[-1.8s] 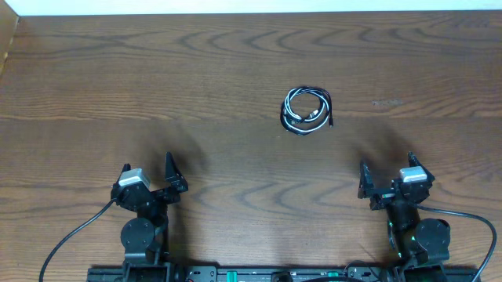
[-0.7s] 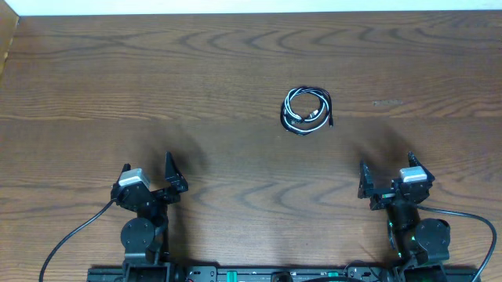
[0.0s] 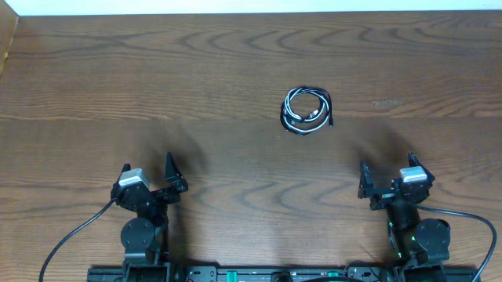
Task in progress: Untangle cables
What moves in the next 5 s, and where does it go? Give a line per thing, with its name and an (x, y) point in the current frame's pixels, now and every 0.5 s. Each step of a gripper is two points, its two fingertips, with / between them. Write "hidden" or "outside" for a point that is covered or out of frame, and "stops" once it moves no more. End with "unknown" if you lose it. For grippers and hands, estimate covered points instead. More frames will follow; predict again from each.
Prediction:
white cable: (307, 110) (307, 110) (307, 110) (307, 110) (307, 110) (307, 110) (306, 109) (305, 107) (304, 105) (312, 97) (317, 93)
black cable: (307, 111) (307, 111) (307, 111) (307, 111) (307, 111) (307, 111) (306, 110) (306, 106) (305, 103) (312, 100) (324, 107)
black cable: (306, 111) (306, 111) (306, 111) (306, 111) (306, 111) (306, 111) (306, 110) (305, 107) (304, 104) (312, 102) (325, 111)
robot's left gripper: (130, 166)/(169, 155) (130, 165)/(169, 155) (140, 152)/(180, 146) (168, 107)/(206, 104) (228, 78)/(263, 80) (279, 100)/(302, 102) (278, 103)/(294, 104) (283, 103)/(285, 103) (290, 79)/(291, 79) (302, 73)/(303, 73) (313, 76)/(314, 76)
robot's right gripper: (363, 162)/(406, 154) (359, 164)/(401, 154) (351, 161)/(391, 148) (361, 119)/(400, 113) (364, 99)/(394, 100) (365, 101)/(390, 102) (364, 104)/(388, 105) (366, 104)/(388, 106) (362, 98)/(384, 105) (316, 97)/(332, 104) (327, 111)/(341, 118)

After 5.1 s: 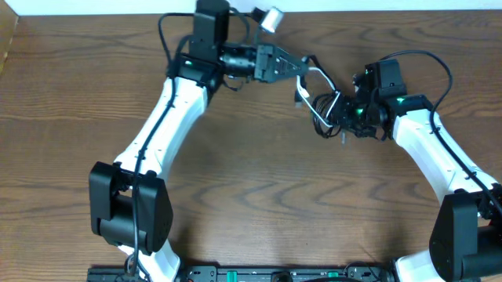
white cable: (317, 92) (266, 129) (263, 129) (260, 129) (260, 128) (264, 123) (275, 106) (282, 114) (289, 107) (264, 84) (245, 69)
black cable: (326, 110) (280, 128) (276, 127) (271, 127) (269, 125) (272, 120) (280, 100) (282, 111) (282, 105) (258, 103) (241, 117)
black cable: (327, 114) (280, 129) (276, 129) (271, 129) (269, 127) (272, 121) (279, 102) (281, 114) (281, 108) (256, 105) (239, 119)
robot's left gripper: (307, 69)/(307, 69) (263, 108)/(264, 108) (228, 105)/(238, 106) (253, 99)/(270, 104) (255, 118)/(271, 124) (262, 118)/(264, 119) (285, 92)/(287, 92) (290, 91)/(291, 92) (291, 77)/(293, 77) (280, 39)/(282, 39) (230, 11)/(232, 11)
robot's right gripper: (328, 117)/(343, 123) (351, 129)/(367, 133) (344, 126)/(362, 130) (345, 125)/(365, 129) (345, 125)/(365, 129) (345, 124)/(365, 128) (318, 111)/(333, 112) (301, 106)/(317, 111) (301, 99)/(315, 107) (304, 108)/(319, 117) (328, 110)/(345, 118)

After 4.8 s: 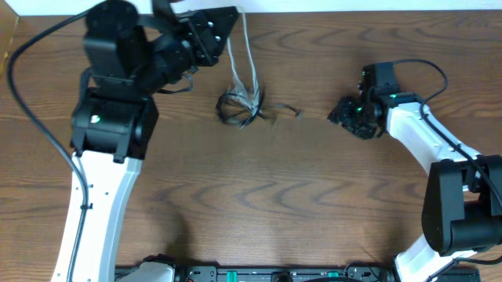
white cable: (244, 67) (247, 74) (256, 62) (260, 61) (272, 62) (279, 71) (284, 81) (290, 91) (306, 92) (321, 92) (339, 94)
black cable: (245, 109) (235, 134) (239, 132) (251, 136) (261, 138) (263, 139) (265, 139) (268, 138) (282, 132) (296, 126) (310, 122)
black cable: (241, 110) (235, 137) (240, 136) (252, 139) (260, 142) (263, 142) (265, 141) (268, 141) (281, 135) (295, 129) (308, 125)
robot's left gripper: (234, 11)/(235, 11) (232, 23)/(234, 22) outside outside outside (222, 44)/(246, 38) (207, 91)/(233, 87) (184, 89)/(210, 81) (188, 94)/(214, 87) (210, 96)/(232, 93) (240, 104)/(263, 106)
robot's right gripper: (331, 117)/(347, 126) (323, 104)/(341, 111) (312, 58)/(323, 45) (288, 73)/(290, 44) (262, 63)/(262, 63) (335, 14)/(335, 14) (329, 52)/(344, 54) (291, 111)/(311, 116) (287, 129)/(288, 129) (303, 81)/(303, 81) (323, 72)/(323, 72)

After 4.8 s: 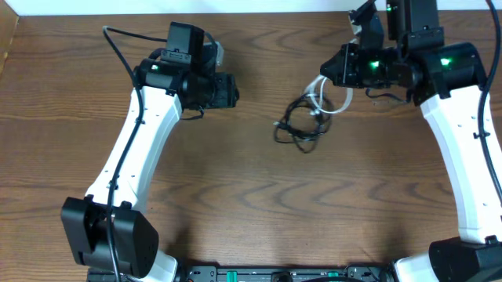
white cable: (329, 92) (349, 96) (369, 100) (384, 103) (382, 103) (379, 88) (402, 31) (440, 28) (478, 52) (495, 68) (497, 68)
black cable: (304, 122) (317, 122) (331, 123) (342, 123) stops
black cable: (302, 125) (315, 125) (329, 125) (340, 125) stops
robot's left gripper: (218, 97)/(240, 96) (257, 112)/(279, 116) (257, 112)/(280, 115) (257, 112)/(280, 115) (257, 112)/(280, 115) (257, 112)/(280, 115) (257, 113)/(279, 116) (257, 114)/(279, 116) (257, 113)/(279, 116) (258, 110)/(281, 114) (302, 110)/(323, 119)
robot's right gripper: (323, 70)/(323, 70) (362, 80)/(362, 80) (465, 14)/(465, 14) (448, 42)/(469, 48) (406, 91)/(427, 103) (376, 81)/(376, 81) outside outside outside (490, 19)/outside (440, 38)/(467, 54)

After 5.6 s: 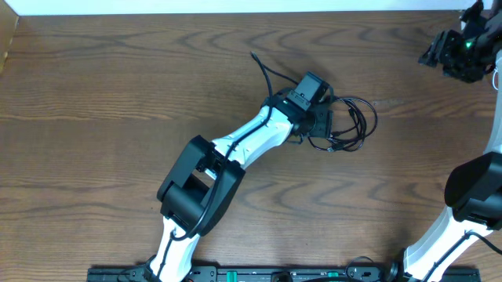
black cable: (342, 123) (342, 124) (341, 128) (340, 132) (292, 82) (268, 74) (272, 74) (268, 78) (247, 91) (240, 98) (251, 90)
black cable: (340, 125) (339, 127) (339, 130) (338, 133) (290, 85) (267, 80) (270, 80) (272, 86) (254, 107) (241, 129) (248, 137)
robot's left gripper: (310, 126)/(330, 127) (313, 125)/(326, 125) (314, 124)/(323, 124) (313, 122)/(314, 122) (299, 70)/(301, 70) (270, 48)/(272, 48) (273, 46)/(275, 45) (232, 35)/(233, 35) (197, 36)/(198, 35) (206, 46)/(207, 46) (238, 26)/(240, 25)
robot's right gripper: (422, 59)/(443, 69) (421, 60)/(442, 70) (421, 60)/(442, 70) (416, 60)/(438, 70) (381, 53)/(398, 59) (345, 63)/(360, 63) (293, 71)/(309, 71) (321, 103)/(339, 110) (341, 115)/(359, 121) (315, 108)/(335, 109) (277, 84)/(289, 74)

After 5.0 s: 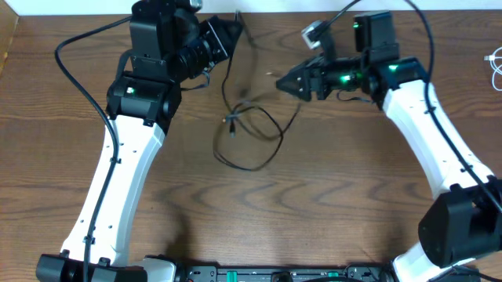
black cable: (251, 90) (255, 85) (267, 85) (279, 85) (300, 63) (325, 45) (327, 39) (371, 53) (461, 107) (483, 145) (486, 131)
black cable: (248, 137) (258, 139) (259, 135) (259, 132) (265, 128) (269, 124) stops
robot's left gripper: (238, 26)/(240, 25) (239, 11)/(240, 10) outside (238, 4)/outside (224, 62)/(242, 53) (222, 81)/(242, 77) stops
robot's right gripper: (277, 84)/(289, 74) (270, 88)/(280, 76) (243, 98)/(246, 77) (248, 76)/(248, 76) outside outside outside outside outside outside outside

